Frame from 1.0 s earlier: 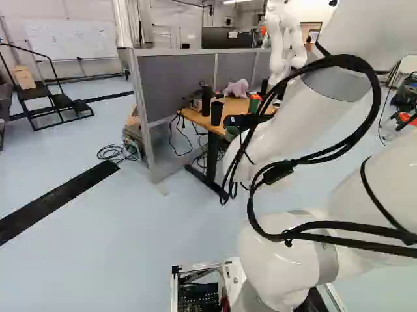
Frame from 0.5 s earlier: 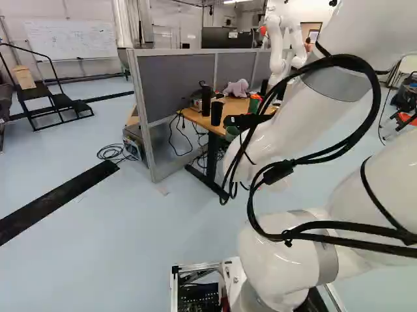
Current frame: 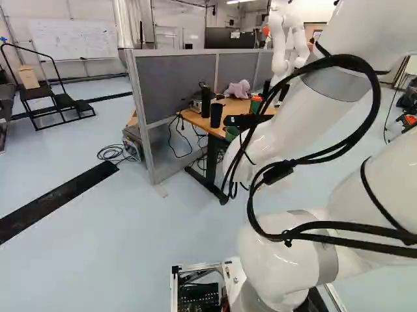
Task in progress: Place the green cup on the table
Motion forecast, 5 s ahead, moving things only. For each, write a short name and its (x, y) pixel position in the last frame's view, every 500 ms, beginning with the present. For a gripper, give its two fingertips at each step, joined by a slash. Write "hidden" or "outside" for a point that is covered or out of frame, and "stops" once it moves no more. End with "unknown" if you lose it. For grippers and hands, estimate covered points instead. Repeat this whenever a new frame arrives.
green cup: (233, 144) (233, 144) (235, 140) (239, 135) (238, 131) (235, 129) (235, 125) (233, 122) (230, 118) (227, 119) (226, 122)
black robot gripper: (225, 138)/(242, 141) (224, 137)/(242, 140) (227, 135)/(244, 138) (231, 131)/(248, 133) (230, 127)/(246, 129) (228, 124)/(243, 127) (228, 120)/(242, 123) (227, 117)/(240, 120) (224, 114)/(238, 116) (221, 114)/(234, 117) (219, 117)/(234, 120)

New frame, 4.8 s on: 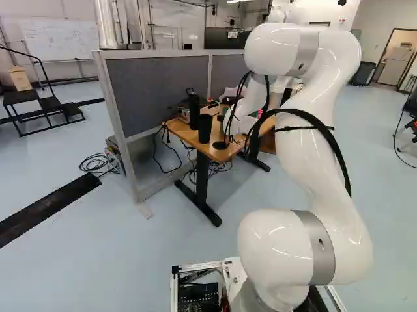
black robot gripper: (220, 116)/(233, 119) (217, 118)/(236, 122) (217, 115)/(236, 118) (217, 111)/(237, 115) (217, 109)/(237, 112) (219, 110)/(239, 113) (222, 112)/(243, 116) (225, 115)/(246, 118) (225, 116)/(246, 120) (223, 119)/(244, 122) (220, 124)/(242, 127)

